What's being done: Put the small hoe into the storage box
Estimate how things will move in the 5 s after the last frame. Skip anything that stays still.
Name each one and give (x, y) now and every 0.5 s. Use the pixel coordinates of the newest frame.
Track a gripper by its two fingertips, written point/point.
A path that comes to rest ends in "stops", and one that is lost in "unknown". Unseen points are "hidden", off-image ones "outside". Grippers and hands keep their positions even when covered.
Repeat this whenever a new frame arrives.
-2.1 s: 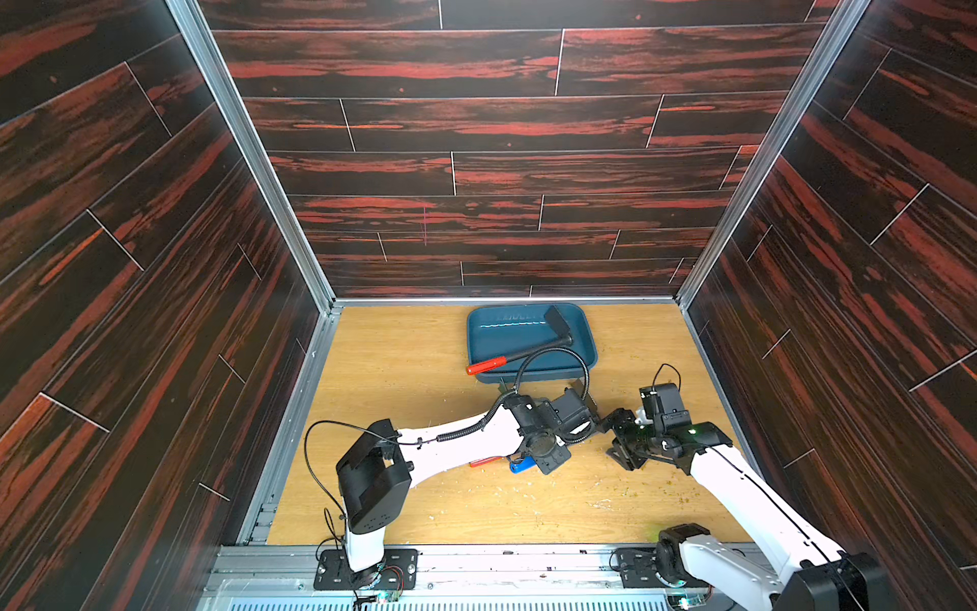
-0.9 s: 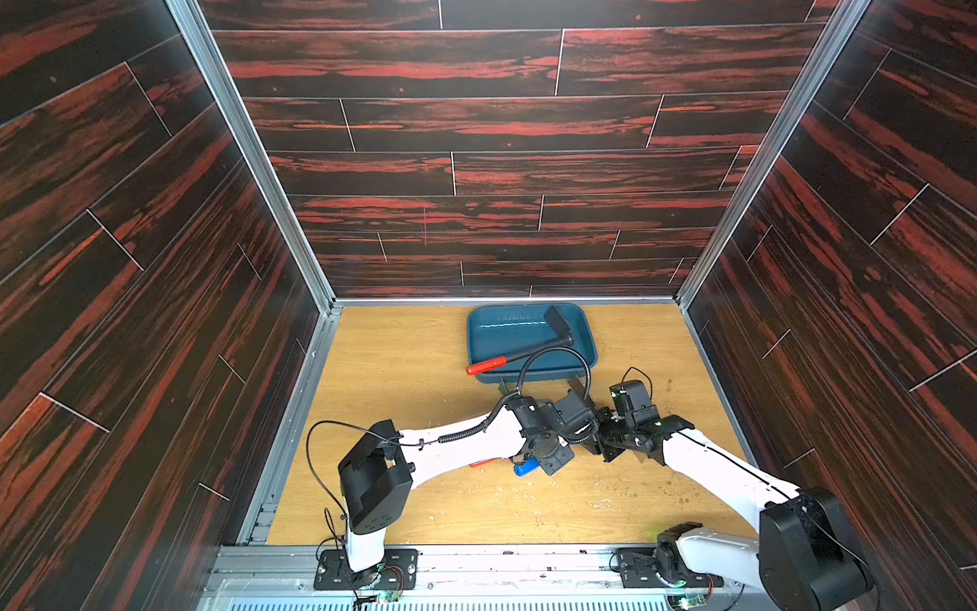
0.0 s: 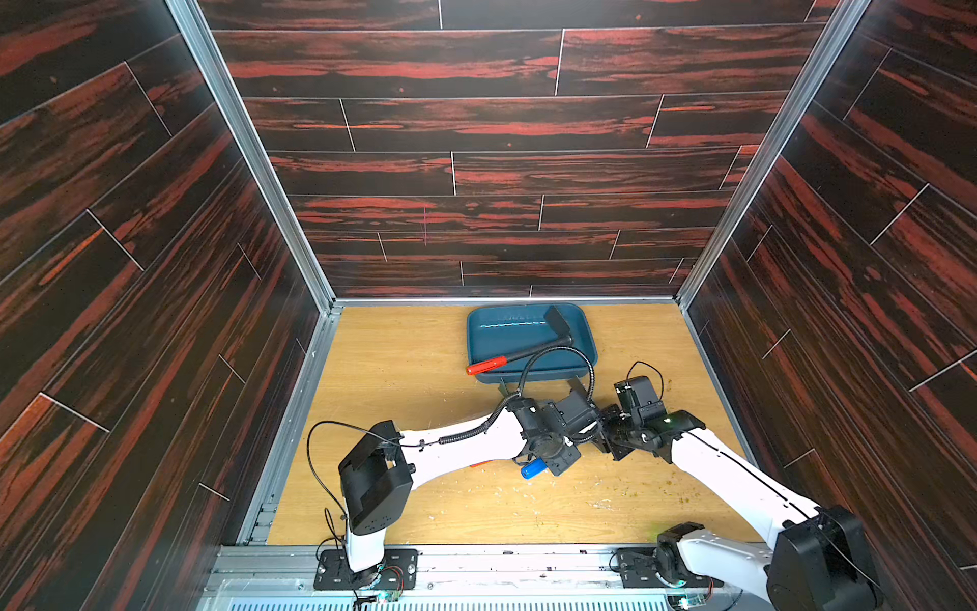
small hoe with blue grip: (582, 441) (584, 442) (587, 443) (588, 442) (588, 439) (588, 437) (585, 432) (585, 428) (582, 417) (568, 379) (548, 343)
robot's left gripper: (557, 447)/(564, 456) (558, 447)/(568, 459) (555, 445)/(570, 462) (555, 448)/(570, 465) (559, 454)/(567, 462) (559, 452)/(567, 460) (556, 448)/(564, 457) (553, 449)/(560, 458) (552, 434)/(560, 444) (536, 396)/(544, 404) (514, 357)/(522, 364)
robot's right gripper: (585, 429)/(589, 437) (587, 429)/(591, 437) (589, 431)/(594, 439) (594, 428)/(598, 437) (594, 425)/(599, 433) (595, 423)/(599, 431) (595, 411)/(604, 424) (594, 399)/(609, 420) (602, 392)/(628, 420) (612, 388)/(641, 413) (612, 394)/(642, 414)

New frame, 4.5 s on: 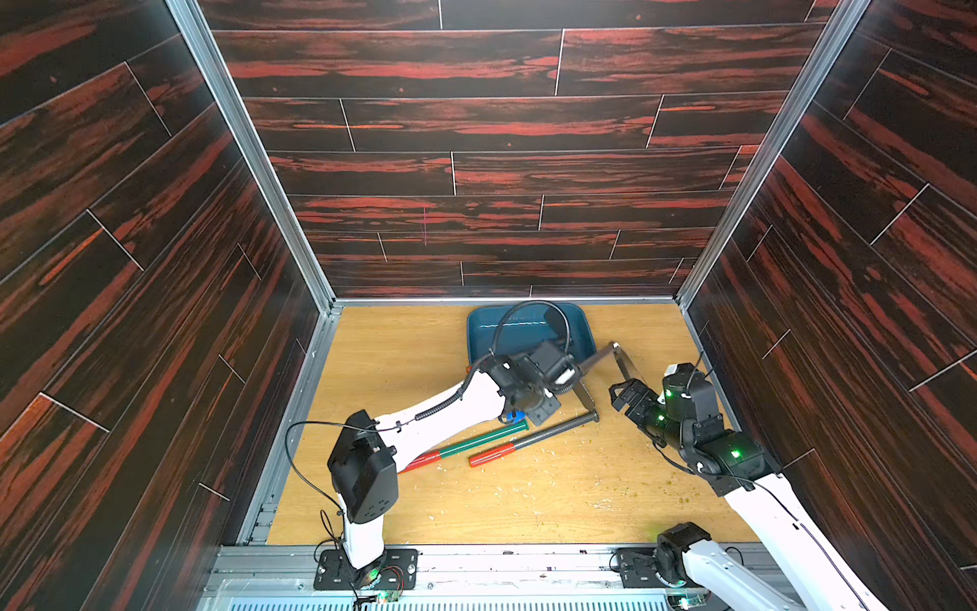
small hoe with blue grip: (568, 379) (548, 343) (531, 313) (528, 313) (530, 323) (525, 335) stops
robot's left gripper: (536, 396)/(544, 404) (514, 357)/(522, 364) (495, 336)/(503, 342) (496, 332)/(504, 338) (499, 340)/(506, 346) (496, 350)/(503, 356) (497, 345)/(503, 351) (498, 346)/(505, 353) (499, 349)/(505, 355) (496, 350)/(505, 358) (492, 342)/(506, 353)
robot's right gripper: (612, 388)/(641, 413) (612, 394)/(642, 414) (610, 398)/(640, 417) (607, 401)/(638, 420) (604, 401)/(635, 420) (601, 401)/(631, 420) stops

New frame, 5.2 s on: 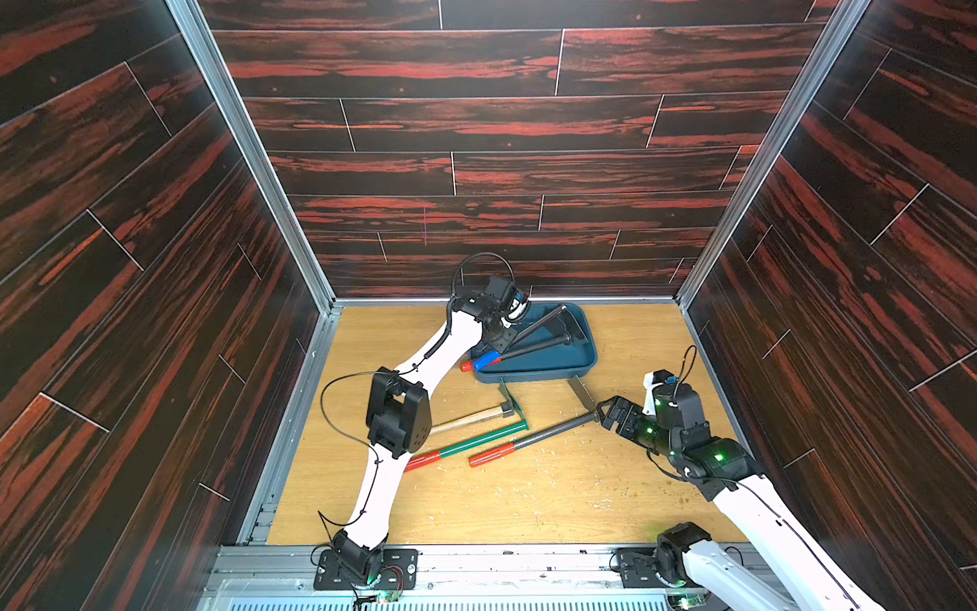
robot's left gripper: (492, 332)/(506, 343) (480, 335)/(497, 345) (471, 357)/(489, 366) (482, 396)/(502, 408) (490, 419)/(509, 434) (499, 438)/(517, 455) (500, 446)/(517, 462) (503, 445)/(518, 461) (500, 445)/(515, 461) (507, 444)/(520, 458) (512, 447)/(521, 457)
robot's right gripper: (598, 406)/(630, 422) (591, 412)/(623, 427) (585, 414)/(617, 430) stops

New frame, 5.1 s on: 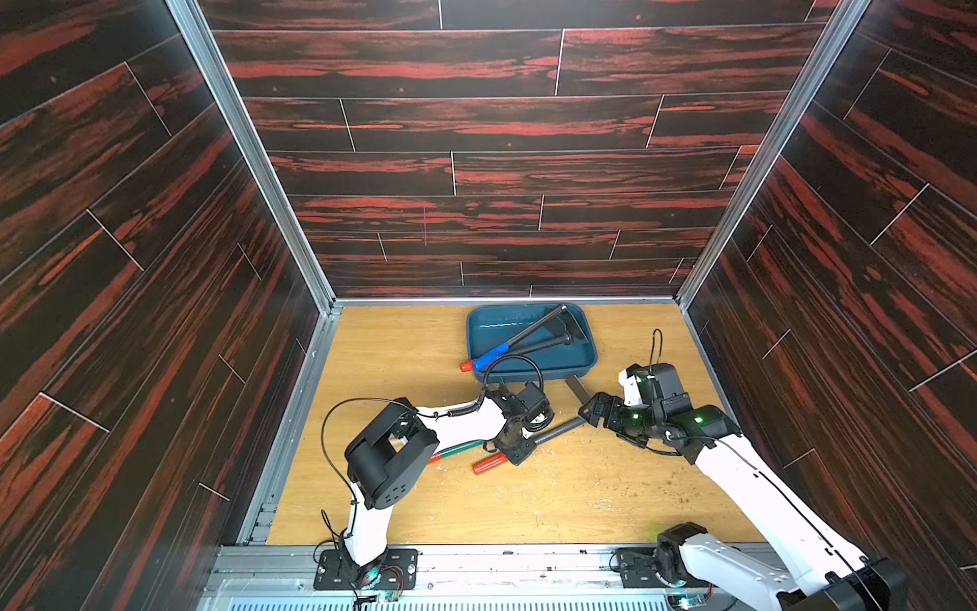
grey hoe with red grip: (539, 435) (540, 434) (542, 435) (546, 428) (551, 428) (559, 428) (569, 428) (573, 431) (576, 432) (581, 434) (585, 434)
robot's left gripper: (513, 448)/(521, 457) (516, 451)/(522, 459) (517, 454)/(524, 462) (525, 443)/(531, 452) (528, 441)/(534, 450) (538, 440)/(544, 449) (550, 441)/(557, 450) (553, 445)/(560, 454) (556, 448)/(563, 456) (560, 450)/(569, 461) (562, 452)/(573, 466)
robot's right gripper: (580, 411)/(611, 426) (581, 413)/(611, 428) (582, 419)/(611, 437) (582, 420)/(609, 441) (579, 421)/(603, 442) (572, 422)/(589, 445) (568, 424)/(580, 445) (570, 429)/(575, 439) (575, 429)/(578, 437) (581, 430)/(585, 438) (586, 432)/(590, 440)

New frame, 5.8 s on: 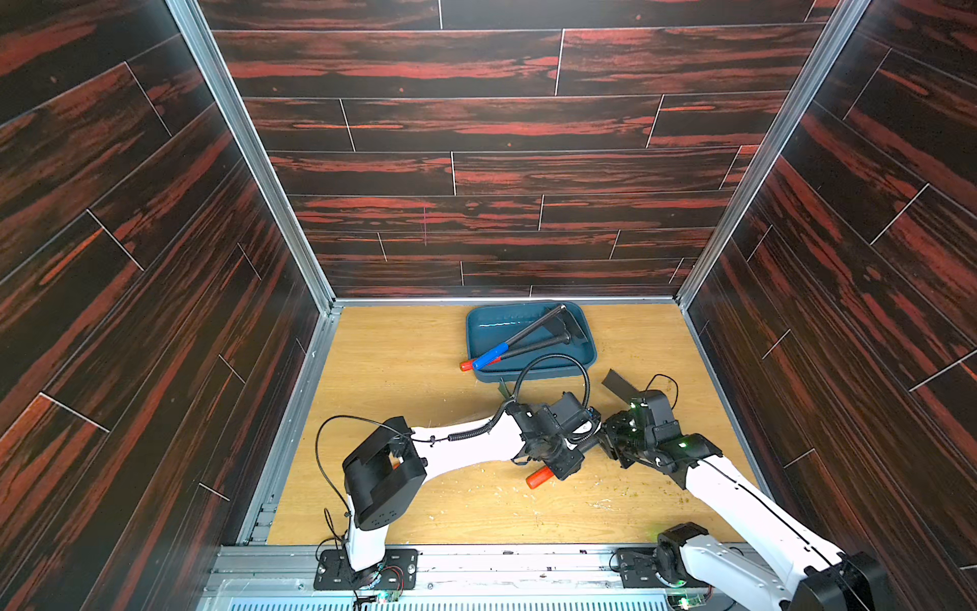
grey hoe with red grip: (591, 434) (591, 432) (591, 428) (589, 422) (589, 415) (585, 399) (572, 372) (556, 348) (545, 341) stops
robot's left gripper: (566, 457)/(578, 470) (569, 459)/(575, 467) (568, 456)/(575, 464) (565, 448)/(572, 456) (562, 441)/(569, 450) (561, 424)/(568, 433) (542, 394)/(549, 402) (527, 366)/(533, 373) (518, 360)/(524, 367) stops
robot's right gripper: (592, 429)/(596, 438) (595, 428)/(598, 437) (595, 424)/(598, 433) (597, 418)/(603, 430) (598, 410)/(607, 428) (608, 400)/(623, 425) (612, 401)/(633, 430) stops

